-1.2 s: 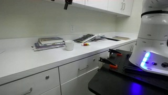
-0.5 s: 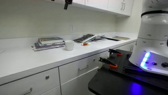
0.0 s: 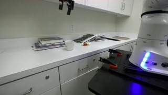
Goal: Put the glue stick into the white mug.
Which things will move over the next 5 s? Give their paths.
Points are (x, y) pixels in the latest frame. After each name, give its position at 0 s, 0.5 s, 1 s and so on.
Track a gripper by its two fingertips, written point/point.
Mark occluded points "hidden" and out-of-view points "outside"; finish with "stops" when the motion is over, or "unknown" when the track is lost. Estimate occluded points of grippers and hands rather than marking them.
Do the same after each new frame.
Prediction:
red and yellow glue stick: (86, 44) (86, 44) (86, 44) (86, 44) (86, 44) (86, 44) (86, 44) (85, 44) (81, 42) (77, 39) (74, 36)
gripper: (68, 15)/(60, 10) (79, 28)/(78, 28) (82, 32)/(81, 34) (82, 33)/(81, 35) (83, 35)/(82, 37) (83, 39)/(83, 41) (82, 42)/(82, 44) (81, 44)/(82, 45) (78, 42)/(78, 42) (72, 36)/(73, 37) (70, 31)/(70, 31)

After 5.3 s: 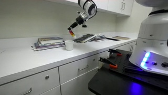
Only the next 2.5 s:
red and yellow glue stick: (72, 34) (71, 36) (69, 38) (69, 40) (70, 42) (70, 44)
gripper: (68, 30)/(69, 30) (65, 31)/(66, 32) (65, 34)/(66, 34) (65, 36)/(66, 37) (67, 36)/(69, 38) (71, 37)/(72, 39)

